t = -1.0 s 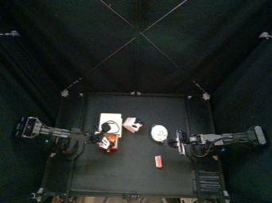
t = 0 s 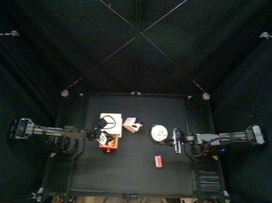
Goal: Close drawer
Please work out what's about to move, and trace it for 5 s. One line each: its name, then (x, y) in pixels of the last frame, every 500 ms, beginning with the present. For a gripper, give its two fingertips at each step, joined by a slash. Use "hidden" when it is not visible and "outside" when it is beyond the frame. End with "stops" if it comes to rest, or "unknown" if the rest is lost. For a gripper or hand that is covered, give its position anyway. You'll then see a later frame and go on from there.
wooden drawer with red front: (109, 142) (109, 142) (109, 142) (109, 142) (109, 142) (109, 142) (109, 142) (109, 142) (109, 139) (110, 135) (110, 131)
left gripper: (114, 140)/(115, 138) (113, 129)/(114, 127) (112, 118)/(113, 116) (111, 116)/(112, 114) (110, 118)/(111, 116) stops
right gripper: (163, 143)/(163, 142) (151, 145)/(151, 143) (138, 146)/(138, 145) (128, 150)/(128, 148) (119, 154)/(119, 152) (115, 155)/(115, 153) (114, 153)/(114, 152) (113, 152)/(113, 150) (113, 149)/(113, 147) (114, 144)/(114, 142) (115, 140)/(115, 138)

